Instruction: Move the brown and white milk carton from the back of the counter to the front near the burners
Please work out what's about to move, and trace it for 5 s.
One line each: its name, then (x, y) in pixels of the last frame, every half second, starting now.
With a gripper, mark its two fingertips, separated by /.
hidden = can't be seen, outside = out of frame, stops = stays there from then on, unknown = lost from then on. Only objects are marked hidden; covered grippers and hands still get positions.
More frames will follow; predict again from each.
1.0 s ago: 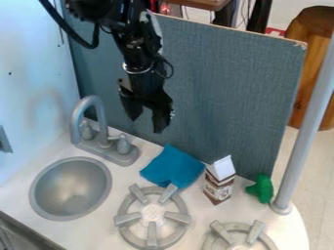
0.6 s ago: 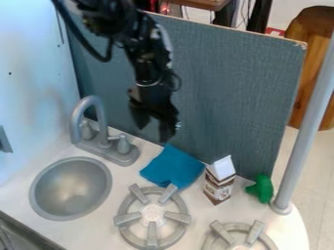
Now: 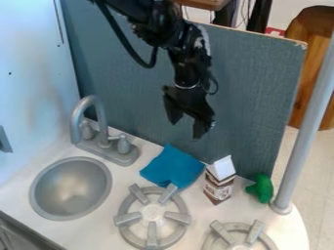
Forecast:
brown and white milk carton: (219, 180) (219, 180) (219, 180) (219, 180) (219, 180) (218, 179) (217, 179) (219, 170) (213, 161) (202, 212) (188, 236)
black robot gripper: (174, 124)/(197, 138) (182, 138)/(205, 153) (191, 151)/(213, 168) (203, 151)/(226, 169) (210, 154)/(231, 172) (206, 161)/(225, 178) (203, 168)/(220, 184) (202, 159)/(221, 176) (194, 150)/(213, 168) (184, 194)/(203, 219) (170, 218)/(188, 244)

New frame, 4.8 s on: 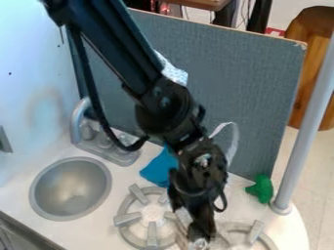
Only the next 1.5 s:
brown and white milk carton: (193, 232) (180, 241) (180, 247) (185, 248)
black robot gripper: (175, 214)/(193, 241) (164, 225)/(181, 248) (164, 238)/(182, 248) (168, 242)/(192, 248)

